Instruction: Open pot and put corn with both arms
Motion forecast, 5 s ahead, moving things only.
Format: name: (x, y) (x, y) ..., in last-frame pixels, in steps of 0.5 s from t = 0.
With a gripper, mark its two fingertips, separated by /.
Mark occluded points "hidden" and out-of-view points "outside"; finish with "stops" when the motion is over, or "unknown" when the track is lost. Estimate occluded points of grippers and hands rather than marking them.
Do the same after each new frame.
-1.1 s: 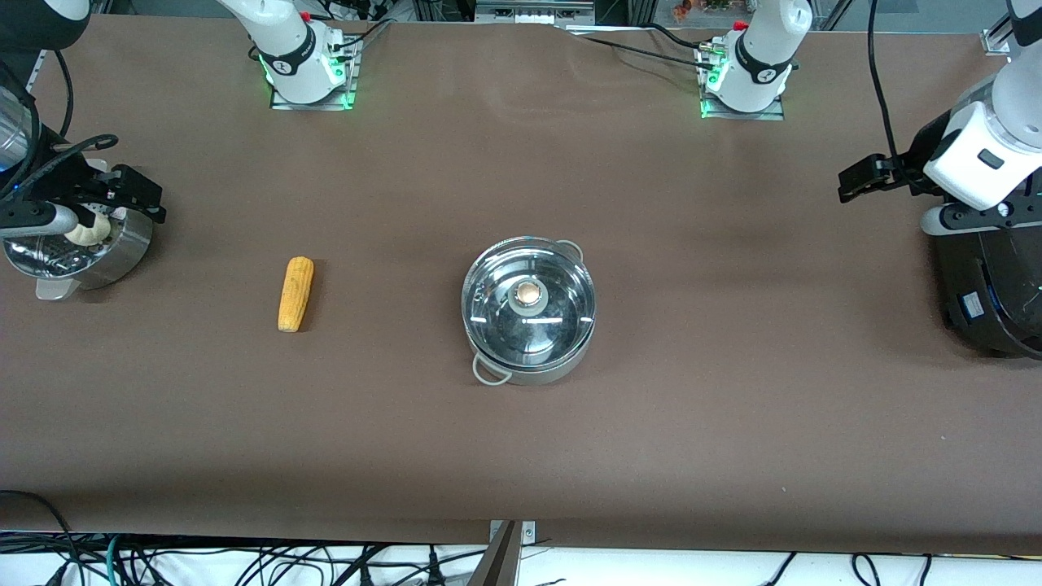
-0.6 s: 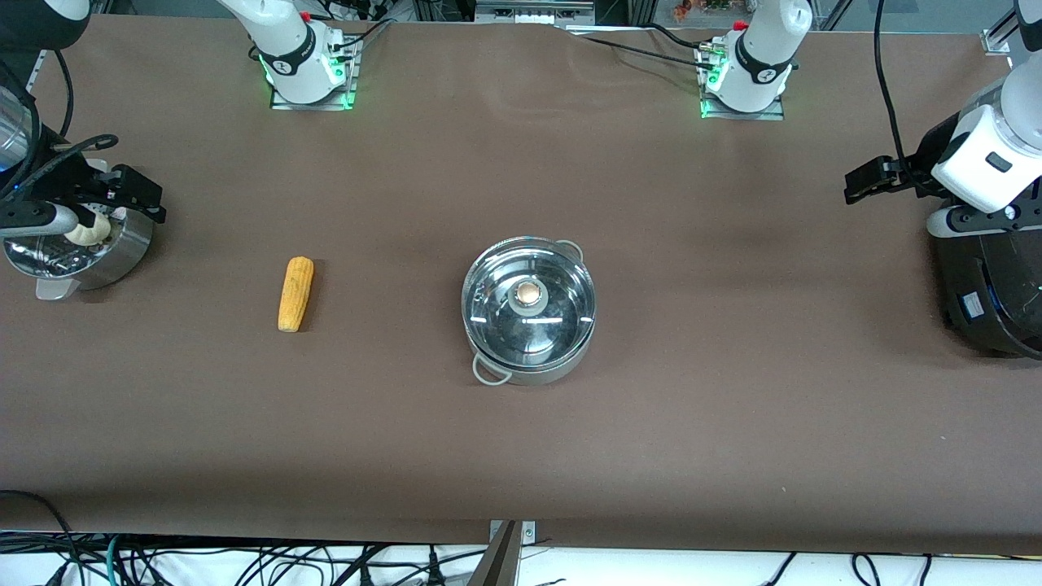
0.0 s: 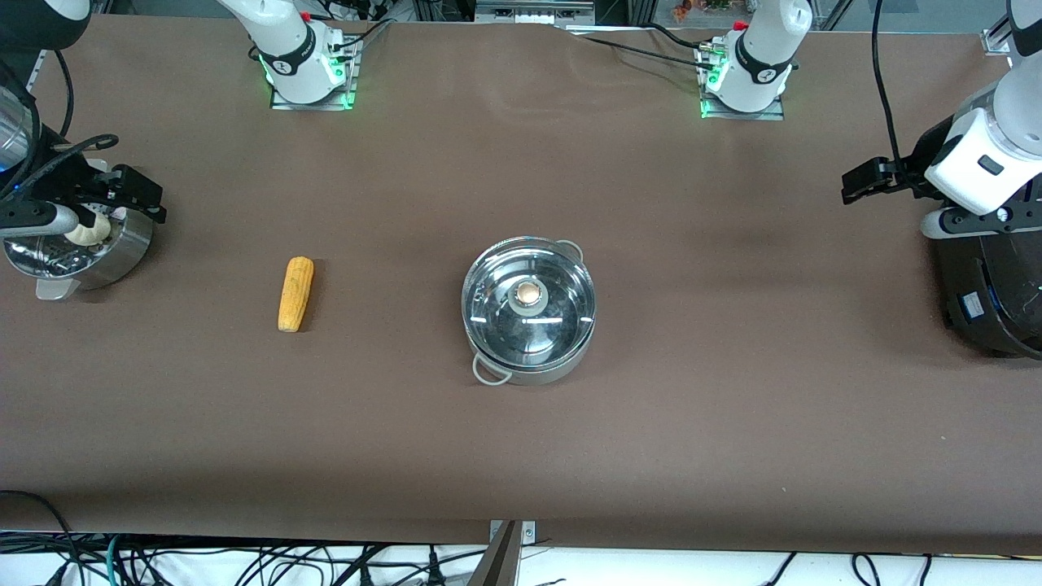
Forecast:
yellow corn cob: (295, 295) (295, 295) (295, 295) (295, 295) (295, 295) (295, 295) (295, 295) (288, 299) (265, 299) (293, 290) (412, 297)
glass pot lid with knob: (527, 301) (527, 301) (527, 301) (527, 301) (527, 301) (527, 301) (527, 301) (528, 301) (529, 301) (560, 298) (684, 284)
robot's left gripper: (846, 197)/(911, 191) (835, 199)/(900, 195) (812, 210)/(876, 209) (747, 216)/(808, 213) (602, 267)/(655, 259) (516, 284)/(565, 269) (500, 295)/(545, 279) (501, 299)/(544, 284) (514, 299)/(538, 291) (522, 293)/(547, 285) (646, 277)/(676, 270)
robot's right gripper: (96, 222)/(161, 218) (97, 222)/(162, 218) (97, 221)/(162, 218) (177, 235)/(233, 235) (245, 267)/(292, 277) (272, 280)/(313, 288) (282, 284)/(317, 291) (288, 292)/(307, 295) (252, 291)/(270, 294) (282, 273)/(301, 275) (413, 273)/(430, 272)

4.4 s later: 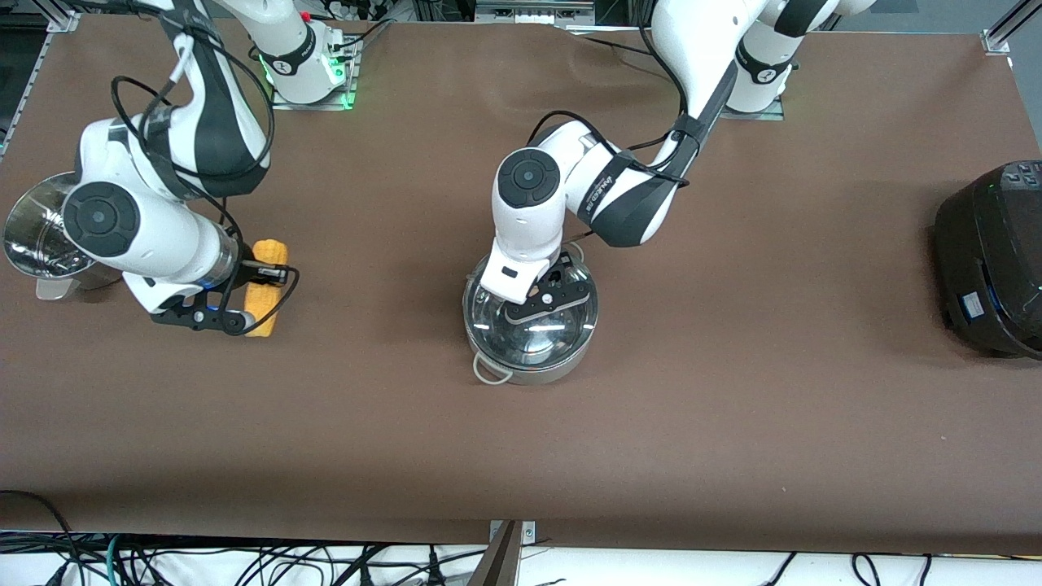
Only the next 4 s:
yellow corn cob: (265, 288) (385, 296) (504, 303) (526, 316) (549, 321) stops
glass pot lid with knob: (531, 301) (656, 288) (780, 274) (789, 282) (775, 293) (766, 299) stops
robot's left gripper: (516, 298)/(540, 290) (595, 282)/(624, 273) (782, 262)/(813, 260) (786, 278)/(812, 278) (769, 288)/(792, 288) (758, 293)/(781, 293) (757, 303)/(797, 303) (807, 266)/(864, 270) (880, 218)/(946, 218)
robot's right gripper: (260, 278)/(279, 281) (379, 268)/(396, 268) (504, 293)/(521, 293) (518, 313)/(537, 313) (493, 310)/(538, 309) (361, 289)/(414, 290) (148, 272)/(211, 267) (125, 224)/(189, 220) (107, 212)/(169, 211)

